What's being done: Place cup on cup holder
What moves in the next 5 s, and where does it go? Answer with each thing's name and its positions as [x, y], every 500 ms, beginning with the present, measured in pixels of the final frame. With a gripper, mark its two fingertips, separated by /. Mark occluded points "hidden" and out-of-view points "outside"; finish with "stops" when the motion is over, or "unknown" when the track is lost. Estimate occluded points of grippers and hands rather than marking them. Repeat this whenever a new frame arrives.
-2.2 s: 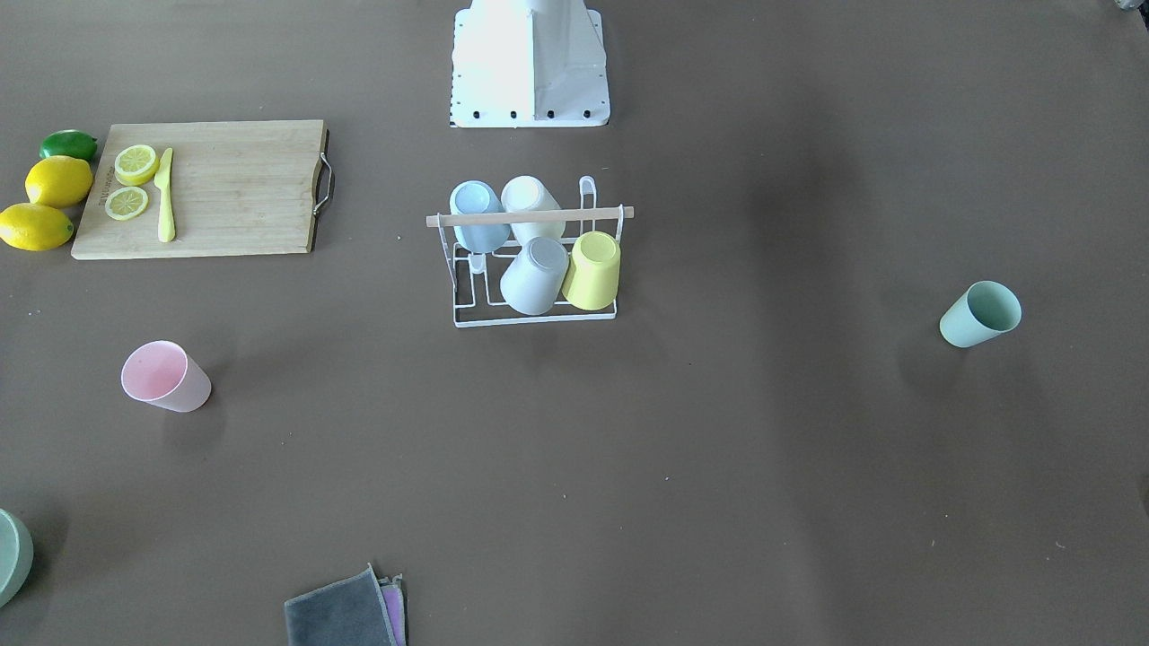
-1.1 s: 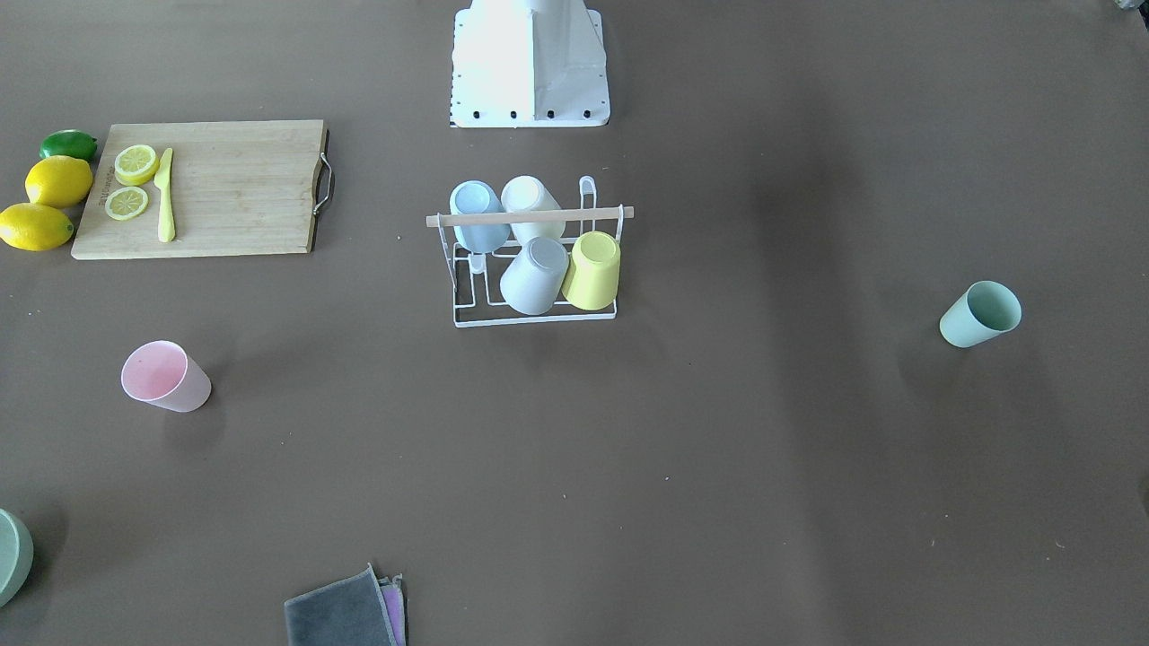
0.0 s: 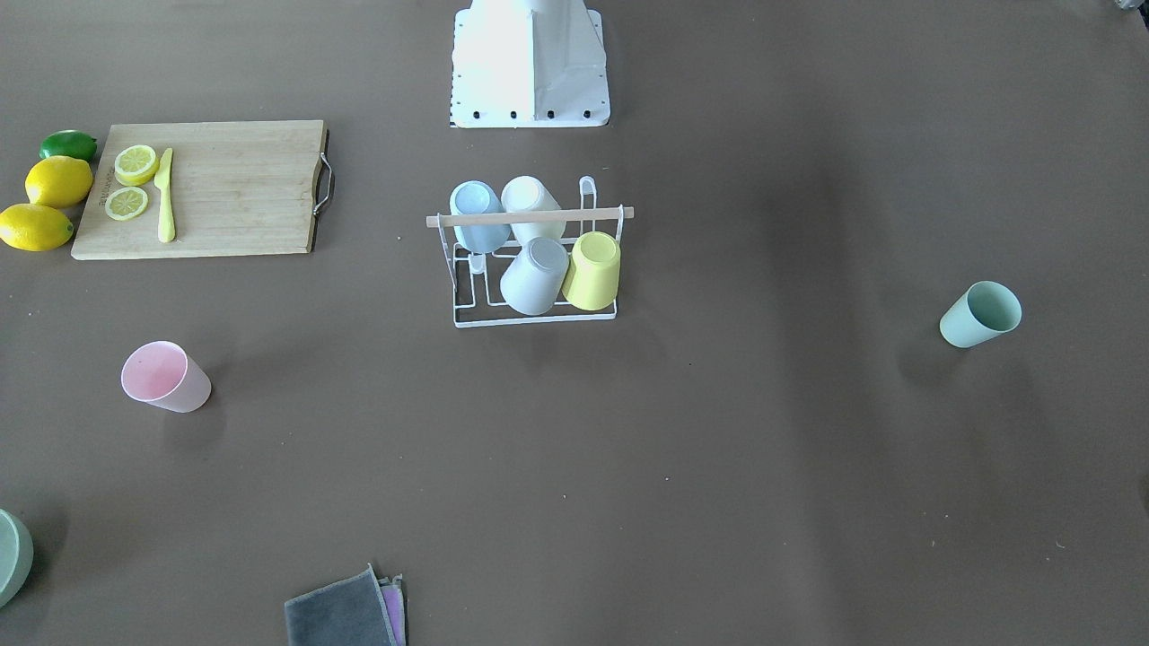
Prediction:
robot's left gripper: outside outside outside outside outside outside outside outside [1130, 303]/[1143, 350] [1111, 304]/[1124, 350] outside

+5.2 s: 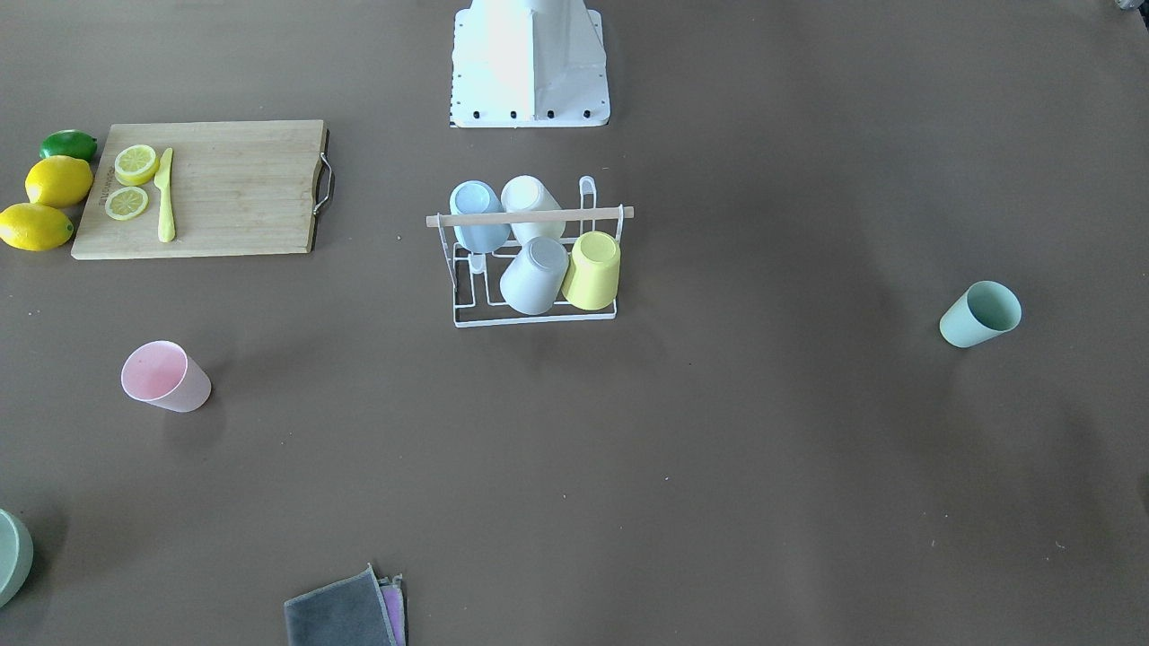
robot's left gripper: outside outside outside outside [1116, 375]/[1044, 379] [1061, 370]/[993, 372] [1041, 362]/[980, 364] [1016, 358]/[960, 362] [1038, 355]/[983, 364] [1025, 351]/[973, 362] [1004, 343]/[954, 354]
robot's right gripper: outside outside outside outside outside/[45, 389] [32, 445]/[77, 380] [83, 431]/[118, 368] [105, 430]/[137, 366] [121, 426]/[151, 363] [139, 420]/[166, 358] [153, 415]/[177, 353]

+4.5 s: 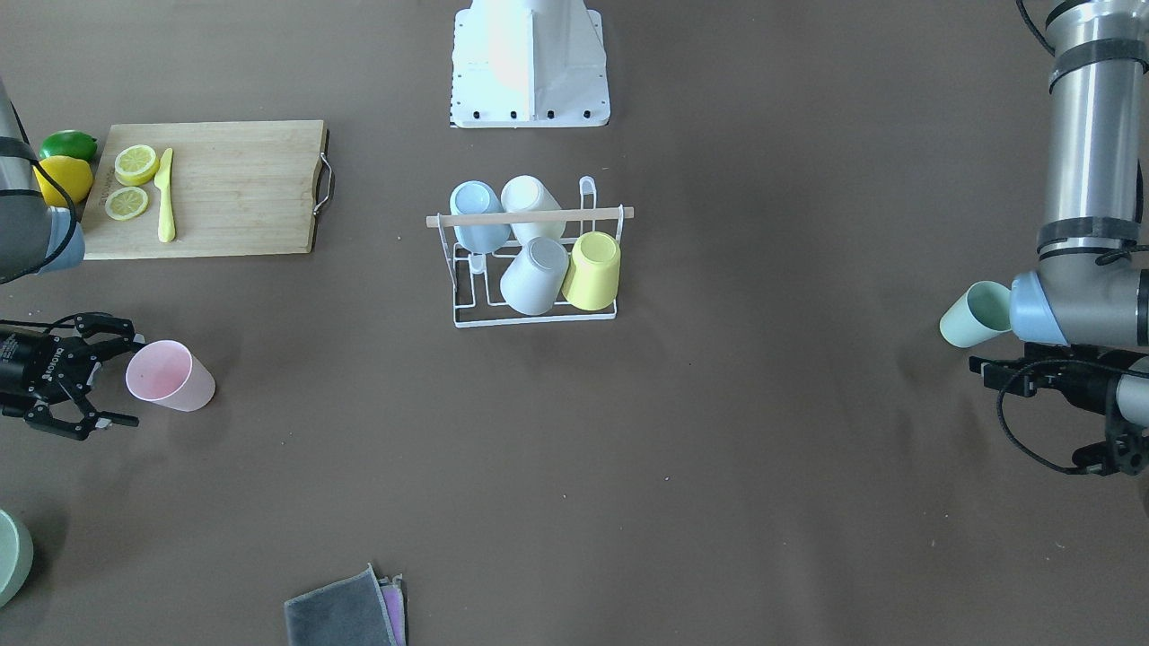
pink cup: [171, 375] [173, 375] [176, 375] [179, 374] [187, 368] [196, 371] [207, 378] [235, 387] [297, 385] [359, 382] [415, 373]
mint green cup: [980, 314] [979, 313] [978, 313] [977, 312] [977, 310] [978, 306] [978, 301] [983, 294] [1008, 287] [1033, 280] [1051, 272]
robot's left gripper: [1025, 351]/[973, 362] [1004, 343]/[954, 354] [991, 334]/[941, 344] [992, 328]/[943, 337] [990, 325]/[941, 333] [987, 322]/[939, 331] [978, 310]/[935, 318] [977, 303]/[940, 310] [1016, 308]/[977, 311] [1019, 307]/[982, 300] [1056, 312]/[1013, 293]
robot's right gripper: [139, 420]/[166, 358] [153, 415]/[177, 353] [164, 410]/[186, 349] [176, 402]/[193, 354] [188, 392]/[202, 346] [202, 384]/[215, 348] [206, 383]/[216, 366] [227, 377]/[231, 390] [284, 372]/[281, 403] [348, 371]/[340, 417] [430, 346]/[419, 399]

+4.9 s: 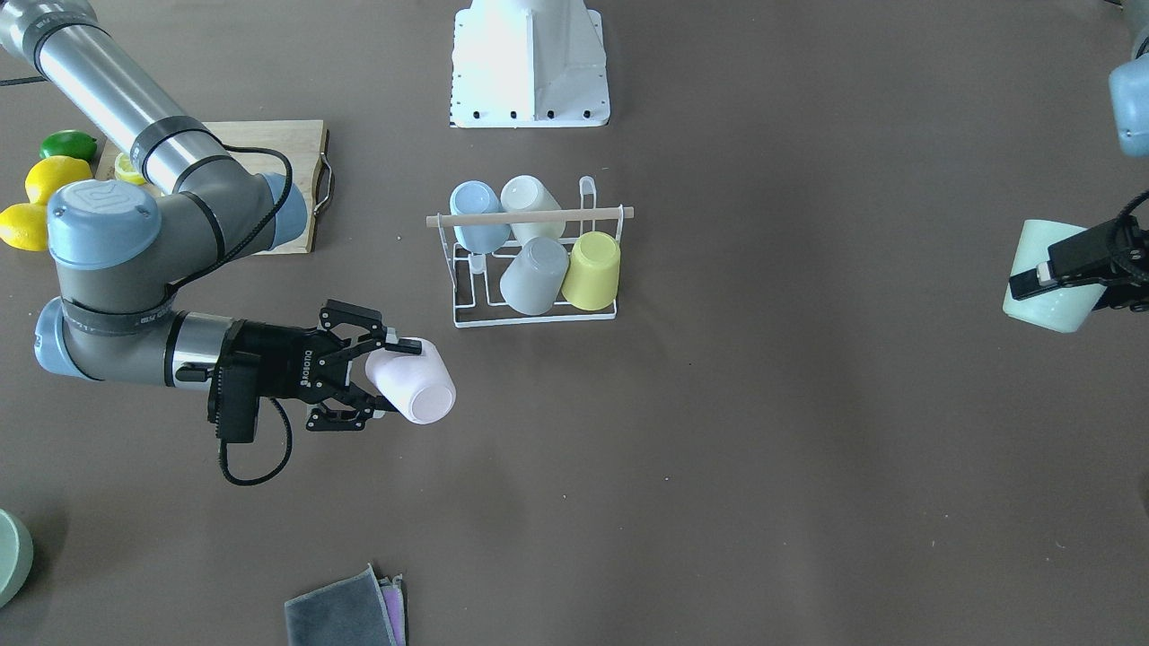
pink cup: [411, 380] [433, 336] [455, 291] [472, 255] [473, 253] [473, 252] [474, 253] [477, 271] [479, 282] stops
mint green cup: [1054, 275] [1035, 260] [1017, 245] [982, 227] [877, 192] [773, 158] [675, 127] [635, 124] [609, 125] [602, 133] [598, 140]
robot's left gripper: [1050, 308]/[1009, 291] [1097, 351]/[1038, 318] [1122, 350]/[1049, 298] [960, 261]/[897, 202] [792, 154]/[752, 97] [715, 114]/[685, 64] [674, 143]/[645, 95] [628, 136]/[602, 91] [608, 135]/[584, 93] [602, 147]/[578, 107] [598, 160]/[574, 121]
robot's right gripper: [419, 352]/[409, 404] [464, 293]/[453, 349] [490, 234]/[479, 289] [486, 232]/[475, 287] [498, 235]/[485, 288] [495, 234]/[481, 286] [487, 231]/[472, 282] [478, 223]/[458, 292] [415, 238]/[392, 310] [321, 265]/[294, 327] [229, 291]/[194, 337]

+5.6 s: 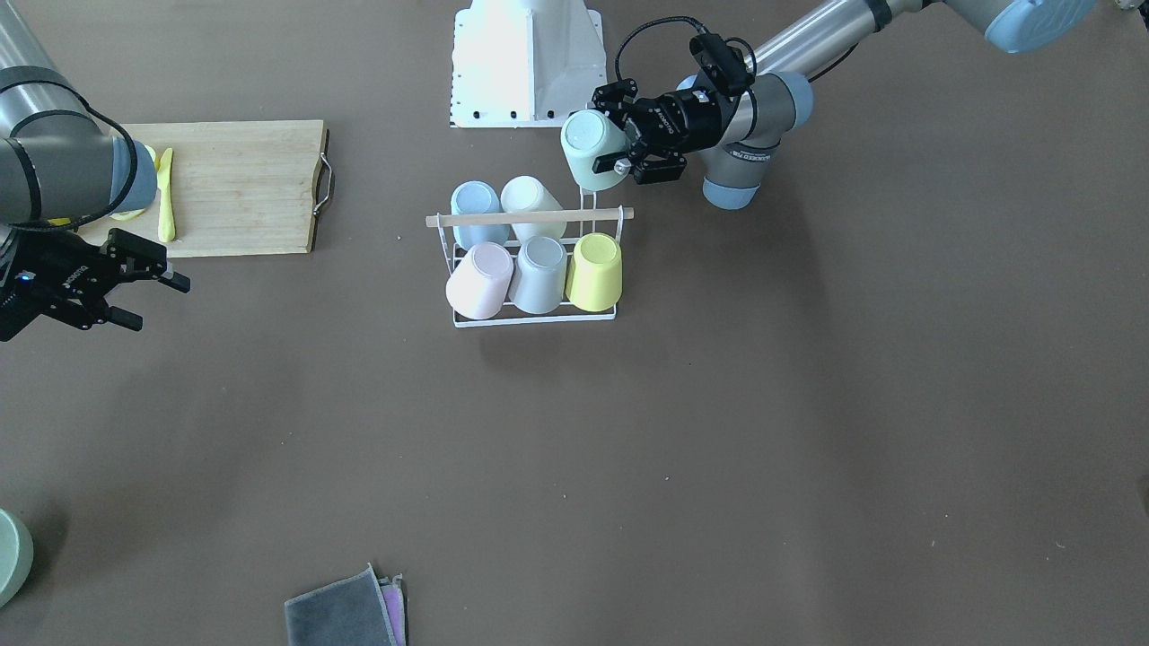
mint green cup: [592, 149] [591, 164] [589, 179] [587, 194] stops
robot's left gripper: [593, 160]/[570, 120] [593, 162]/[569, 122] [592, 164]/[568, 125] [588, 164]/[563, 123] [597, 168]/[564, 113] [617, 170]/[579, 115] [634, 228]/[588, 165] [702, 340]/[637, 282] [860, 425]/[780, 386] [1009, 382]/[923, 370] outside/[1074, 300]
robot's right gripper: [189, 290]/[145, 326] [206, 325]/[157, 366] [228, 369]/[184, 408] [242, 400]/[205, 436] [222, 424]/[198, 462] [177, 433]/[183, 469] [130, 404]/[145, 437] [97, 364]/[99, 395] [93, 342]/[84, 366] [35, 319]/[25, 344] [7, 312]/[0, 326]

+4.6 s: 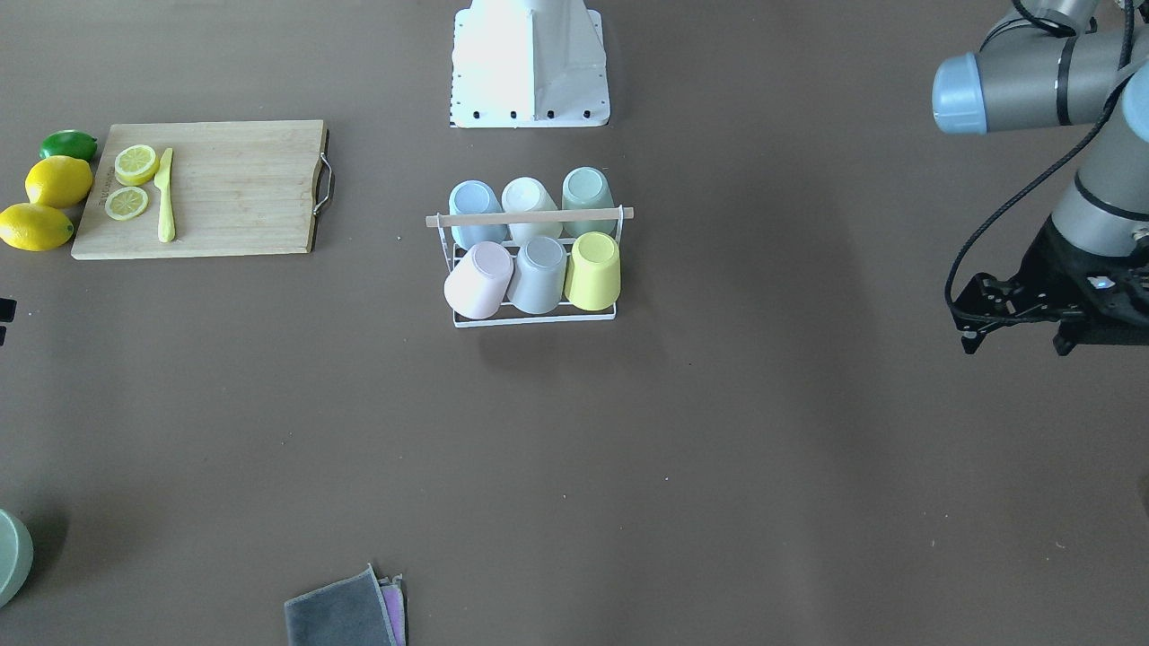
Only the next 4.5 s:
robot's left gripper: [1051, 355]/[964, 351] outside/[1112, 281] outside outside outside outside outside stops
robot's right gripper: [21, 313]/[11, 337] [6, 316]/[1, 324] [15, 330]/[15, 316] [23, 335]/[24, 318] [57, 353]/[58, 346] [111, 411]/[115, 418] [93, 430]/[77, 468] [84, 434]/[58, 479] [46, 450]/[65, 468] outside/[43, 465]

